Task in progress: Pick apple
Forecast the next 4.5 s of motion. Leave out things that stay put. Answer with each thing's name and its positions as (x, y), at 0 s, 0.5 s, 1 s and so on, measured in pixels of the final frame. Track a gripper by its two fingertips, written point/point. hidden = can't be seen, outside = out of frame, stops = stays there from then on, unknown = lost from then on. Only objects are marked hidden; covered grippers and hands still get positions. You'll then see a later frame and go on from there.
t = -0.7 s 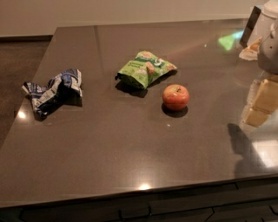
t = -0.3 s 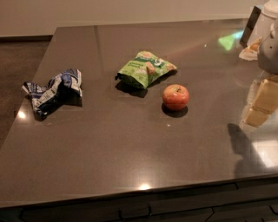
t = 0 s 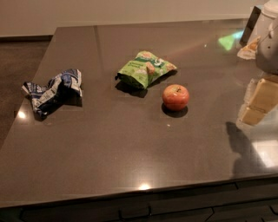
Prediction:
red apple: (175, 98) (175, 98) (175, 98) (175, 98) (175, 98) (176, 97) (176, 96) (178, 93) (183, 81) (188, 73)
robot gripper: (242, 127)/(239, 55) (219, 123)/(220, 58) (199, 121)/(204, 64) (184, 119)/(192, 70) (176, 119)/(186, 72) (173, 118)/(182, 75) (173, 112)/(179, 81) (174, 106)/(178, 82) (180, 95)/(184, 70) (185, 86)/(188, 61)

